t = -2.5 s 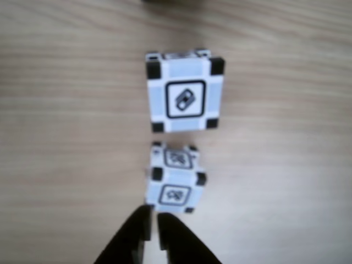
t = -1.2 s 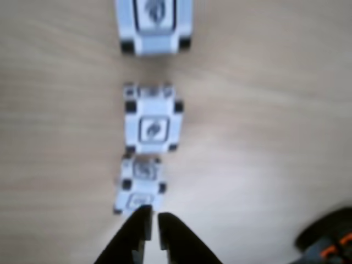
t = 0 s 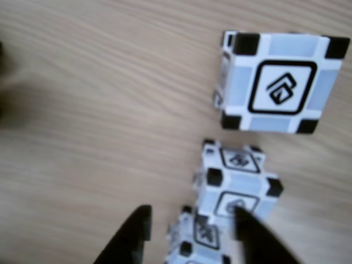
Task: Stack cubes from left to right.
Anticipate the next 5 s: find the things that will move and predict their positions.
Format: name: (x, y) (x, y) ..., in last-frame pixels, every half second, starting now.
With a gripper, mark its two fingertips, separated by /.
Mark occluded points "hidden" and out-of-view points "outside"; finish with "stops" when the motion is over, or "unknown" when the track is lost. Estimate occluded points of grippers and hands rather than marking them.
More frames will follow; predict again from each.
white cube with layered diamond symbol: (277, 82) (255, 104) (234, 126) (212, 147) (230, 180) (237, 203) (235, 213) (233, 218) (231, 223) stops
white cube with S-shaped symbol: (237, 185) (218, 203) (199, 221) (180, 240) (190, 257) hidden hidden hidden hidden hidden (168, 203)
black gripper: (146, 207)/(239, 209) (146, 207)/(271, 215) (146, 207)/(303, 220) (146, 207)/(335, 226) (146, 207)/(347, 235) (146, 207)/(351, 239) (146, 207)/(341, 235) (146, 207)/(322, 227) (146, 207)/(304, 220) stops

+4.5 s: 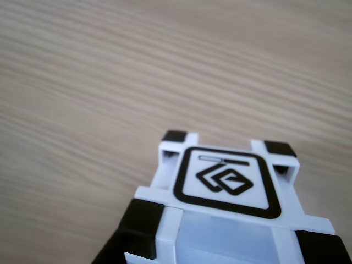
white cube with S-shaped symbol: hidden (168, 203) (180, 164) (208, 76) (212, 34) (183, 26) (164, 8) (151, 0) (138, 0) (96, 0) (43, 0)

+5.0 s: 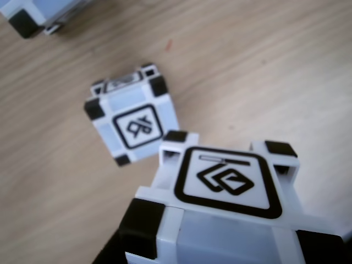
white cube with layered diamond symbol: (232, 223) (232, 223) (232, 223) (232, 223) (244, 215) (265, 251) (253, 263) (230, 263) hidden hidden hidden
white cube with S-shaped symbol: (43, 0) (85, 0) (97, 0) (115, 0) (122, 0) (194, 28) (223, 63) (242, 85) (253, 119) (257, 166) (260, 213)
black gripper: (146, 207)/(304, 220) (146, 207)/(304, 220) (146, 207)/(304, 220) (146, 207)/(304, 220) (146, 207)/(330, 225) (146, 207)/(348, 241) (146, 207)/(351, 245) stops

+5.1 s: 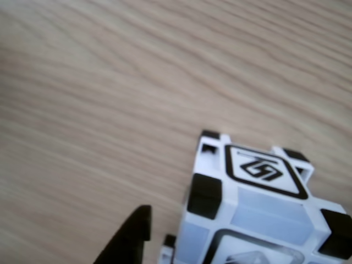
white cube with layered diamond symbol: hidden hidden hidden hidden hidden hidden (161, 212) (180, 173) (197, 136) (208, 114) (189, 113)
white cube with S-shaped symbol: (261, 223) (270, 241) (234, 232) (224, 228) stops
black gripper: (146, 207)/(351, 246) (146, 207)/(351, 245) (145, 207)/(306, 224) (145, 207)/(295, 219) stops

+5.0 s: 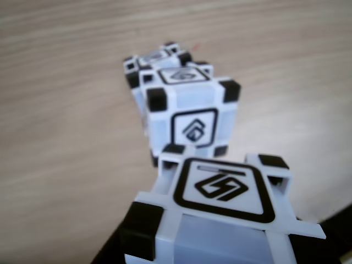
white cube with layered diamond symbol: (189, 113) (182, 125) (175, 137) (188, 148) (191, 149) (193, 148) (209, 154) (233, 164) (230, 167) (195, 167) (178, 199)
white cube with S-shaped symbol: (225, 228) (225, 228) (226, 228) (226, 228) (226, 228) (226, 228) (236, 235) (274, 262) (273, 259) (220, 235) (196, 263)
black gripper: (145, 207)/(295, 219) (145, 207)/(296, 219) (145, 207)/(296, 219) (145, 207)/(296, 219) (145, 207)/(296, 219) (145, 207)/(297, 219) (145, 207)/(308, 224) (146, 207)/(351, 244) stops

